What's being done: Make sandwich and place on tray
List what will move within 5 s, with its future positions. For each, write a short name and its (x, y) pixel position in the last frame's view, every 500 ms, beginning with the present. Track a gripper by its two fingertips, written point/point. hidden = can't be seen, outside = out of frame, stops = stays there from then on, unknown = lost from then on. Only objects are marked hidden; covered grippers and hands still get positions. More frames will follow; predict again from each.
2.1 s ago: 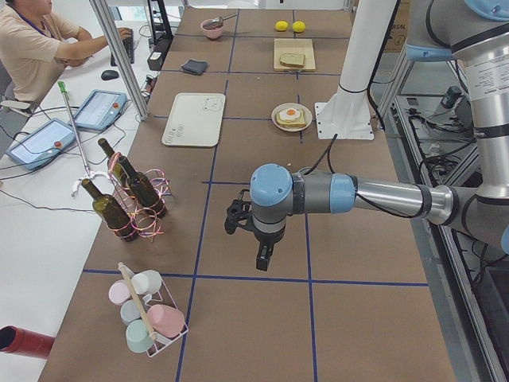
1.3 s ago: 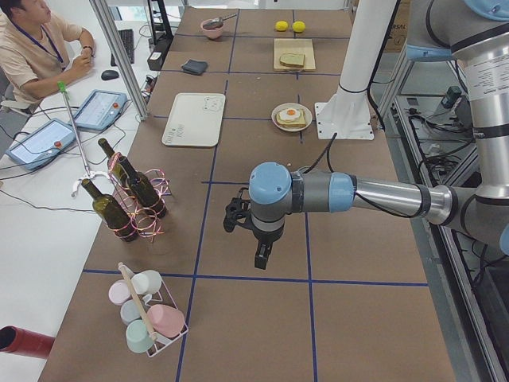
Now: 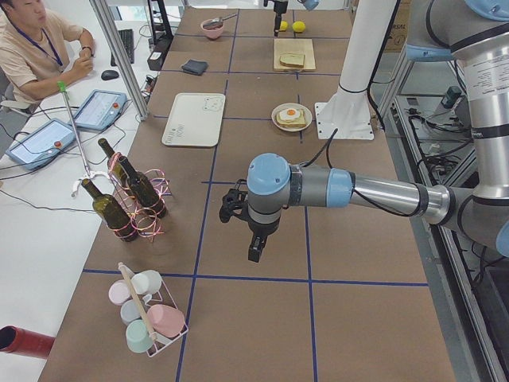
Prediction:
plain bread slice: (292, 60) (292, 60) (292, 60) (292, 60) (293, 60) (292, 58) (291, 57) (287, 64) (284, 85) (290, 105) (294, 111)
robot's right gripper: (278, 44)/(278, 40) (285, 53)/(285, 50) (289, 59)/(289, 56) (289, 59)/(289, 57) (290, 58)/(290, 58) (293, 53)/(293, 53) (289, 48)/(289, 48) (281, 55)/(281, 55) (278, 76)/(278, 76) (288, 97)/(288, 98) (290, 103)/(290, 103)

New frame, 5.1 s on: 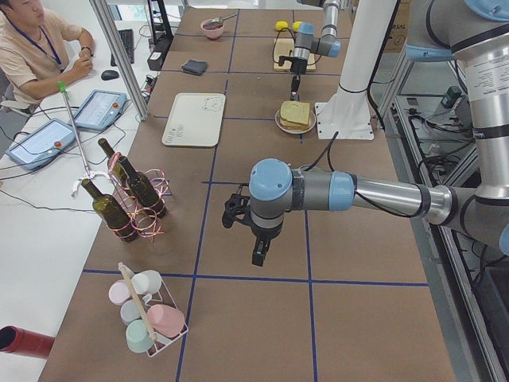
plain bread slice: (294, 112) (294, 113) (293, 113) (293, 114) (293, 114) (293, 114) (293, 114) (293, 114) (293, 114) (293, 114) (283, 111)
robot's left gripper: (260, 261)/(269, 234) (258, 262)/(267, 234) (235, 243)/(250, 218) (198, 199)/(222, 185) (218, 168)/(238, 153) (248, 151)/(260, 132) (281, 143)/(283, 126) (294, 136)/(293, 127) (294, 138)/(293, 130) (295, 136)/(294, 131) (295, 132)/(295, 131)
robot's right gripper: (290, 103)/(290, 103) (277, 95)/(277, 94) (258, 78)/(259, 72) (251, 54)/(251, 46) (258, 27)/(255, 19) (272, 13)/(268, 6) (280, 11)/(278, 4) stops

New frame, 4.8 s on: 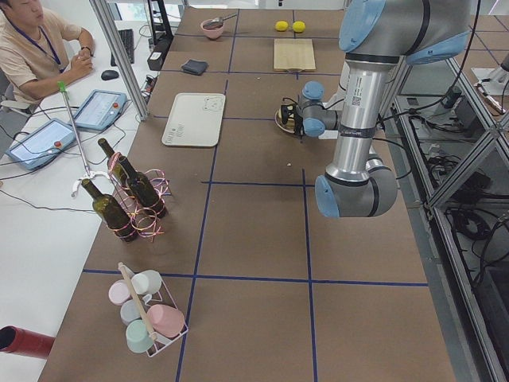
plain bread slice: (293, 114) (272, 108) (250, 101) (229, 95) (199, 104) (190, 108) stops
white plate with bread and fried egg: (295, 119) (274, 112) (254, 106) (233, 100) (203, 110) (195, 114) stops
robot's left gripper: (295, 134)/(295, 132) (294, 126)/(294, 126) (270, 116)/(270, 115) (222, 115)/(222, 114) (195, 122)/(195, 121) (190, 128)/(192, 121) (195, 131)/(202, 117) (218, 146)/(229, 131) (223, 216)/(240, 200) (250, 291)/(265, 265) (262, 296)/(272, 267)

